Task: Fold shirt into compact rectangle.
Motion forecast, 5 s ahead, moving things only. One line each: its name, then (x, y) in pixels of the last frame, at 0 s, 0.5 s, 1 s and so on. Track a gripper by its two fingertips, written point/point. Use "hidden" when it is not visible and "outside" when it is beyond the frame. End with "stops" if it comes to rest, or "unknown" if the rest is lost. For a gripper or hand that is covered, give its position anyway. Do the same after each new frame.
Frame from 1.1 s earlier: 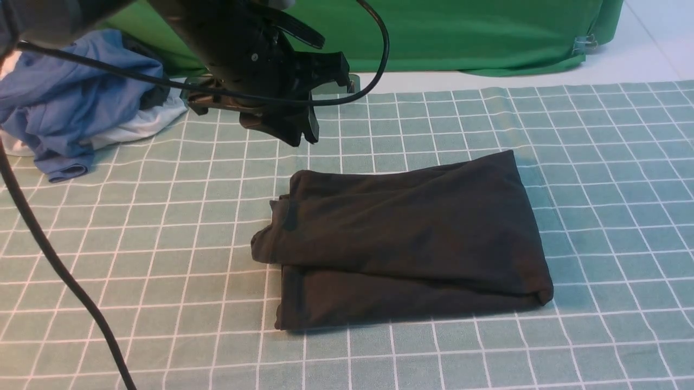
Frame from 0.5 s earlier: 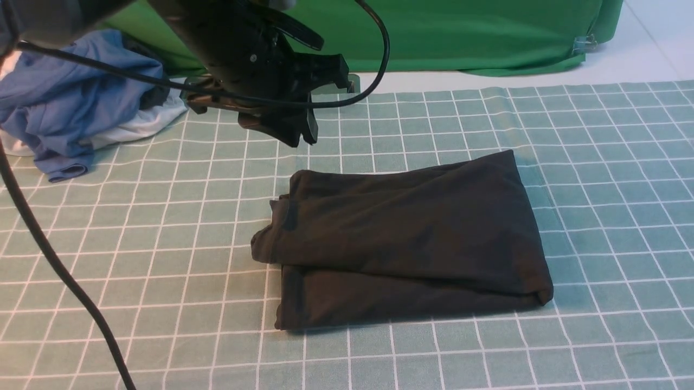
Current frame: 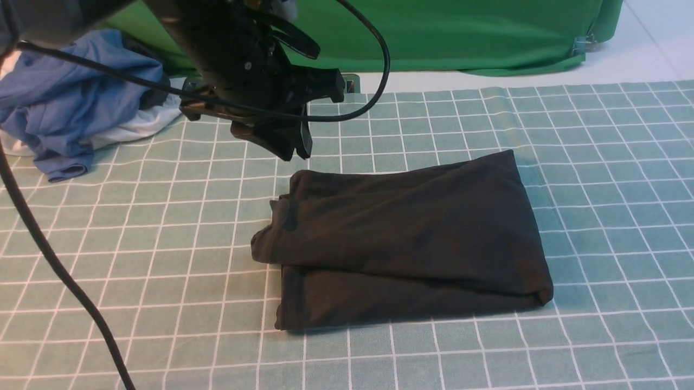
robot's left gripper: (292, 150)/(304, 149) (291, 150)/(303, 149) (286, 150)/(287, 150) (227, 215)/(229, 215) (142, 226)/(143, 226) (156, 294)/(157, 294) (101, 293)/(102, 293) (23, 341)/(25, 340) (37, 343)/(39, 342) (43, 342)/(44, 342) (43, 342)/(44, 342)

